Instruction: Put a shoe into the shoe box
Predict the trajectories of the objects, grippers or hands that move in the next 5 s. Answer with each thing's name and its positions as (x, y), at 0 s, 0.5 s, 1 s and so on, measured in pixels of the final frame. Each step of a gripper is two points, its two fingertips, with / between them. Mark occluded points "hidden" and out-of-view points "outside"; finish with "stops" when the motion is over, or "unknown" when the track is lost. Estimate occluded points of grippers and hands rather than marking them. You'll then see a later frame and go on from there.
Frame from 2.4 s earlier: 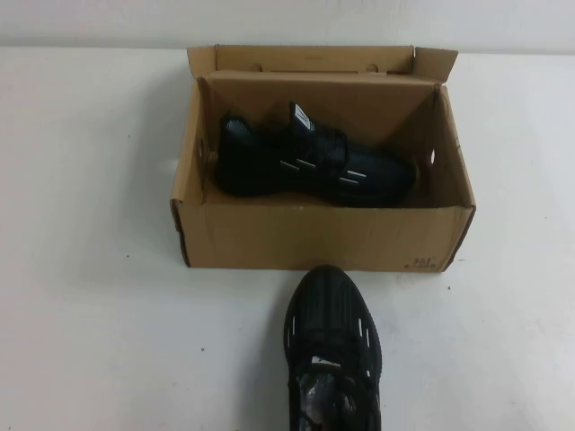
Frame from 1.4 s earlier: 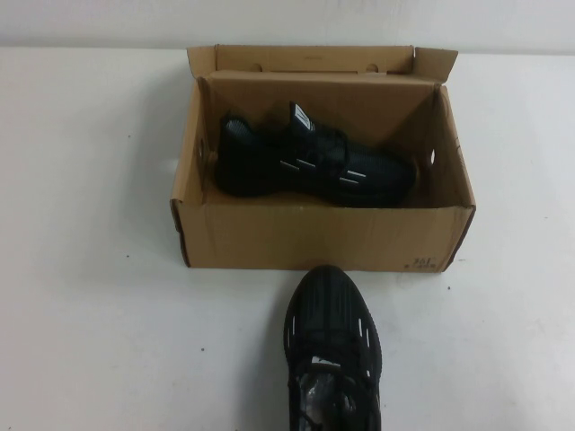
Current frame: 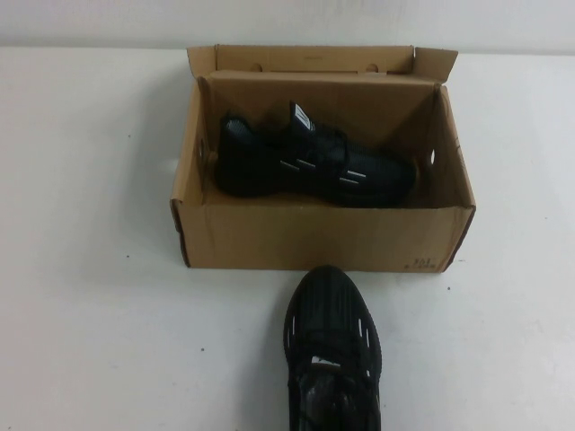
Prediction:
black sneaker with white stripes: (333, 361) (333, 361) (333, 361) (333, 361) (333, 361) (272, 338) (320, 280) (400, 215) (417, 214) (380, 217) (356, 207)
robot's left gripper: outside outside outside outside outside outside (100, 294)/(100, 294) (214, 243)/(214, 243) (230, 237)/(241, 194) (230, 195)/(241, 150) (228, 182)/(234, 158)
robot's right gripper: outside outside (457, 308)/(457, 308) (308, 396)/(317, 391) outside/(303, 424) (291, 385)/(292, 384) (378, 238)/(378, 237) (447, 230)/(448, 229) (489, 231)/(489, 229) (433, 243)/(433, 241) (405, 235)/(405, 234)

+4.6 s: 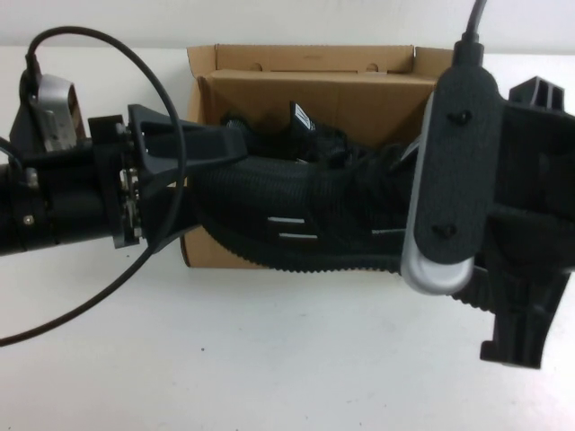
black sneaker with white stripes: (370, 218) (352, 205) (345, 204) (338, 203) (333, 204) (350, 220) (355, 224) (356, 223) (410, 195) (406, 160) (348, 129)
robot's left gripper: (231, 194)/(241, 150) (229, 175)/(232, 167) (229, 181)/(232, 174) (216, 175)/(221, 169) (208, 156)/(214, 152) (220, 162)/(224, 158) (225, 164)/(229, 161) (223, 167)/(242, 147) (167, 140)/(182, 117) (136, 143)/(136, 143) (95, 158)/(95, 158)
robot's right gripper: (425, 240)/(425, 239) (402, 233)/(402, 231) (387, 271)/(404, 198) (457, 190)/(541, 126) (398, 161)/(461, 198) (338, 162)/(386, 196) (314, 190)/(331, 201) (327, 203)/(328, 204) (413, 159)/(415, 159) (394, 112)/(395, 113) (320, 88)/(321, 88)

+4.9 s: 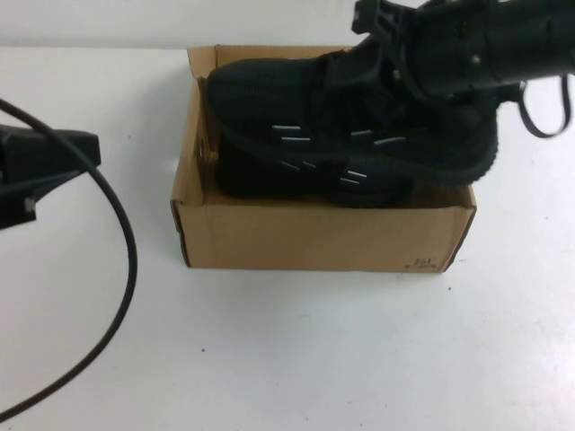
black sneaker with white stripes: (354, 120) (322, 162) (304, 182) (304, 191) stops
robot's left gripper: (94, 148)/(94, 148) (93, 162)/(93, 162) (86, 155)/(86, 155) (85, 154)/(85, 154) (85, 153)/(85, 153) (81, 156)/(81, 156) outside outside (51, 187)/(51, 187) stops
robot's right gripper: (331, 83)/(332, 84) (296, 134)/(296, 134) (291, 171)/(292, 172) (290, 186)/(303, 194) (308, 156)/(340, 164) (344, 137)/(351, 138) outside outside outside outside outside

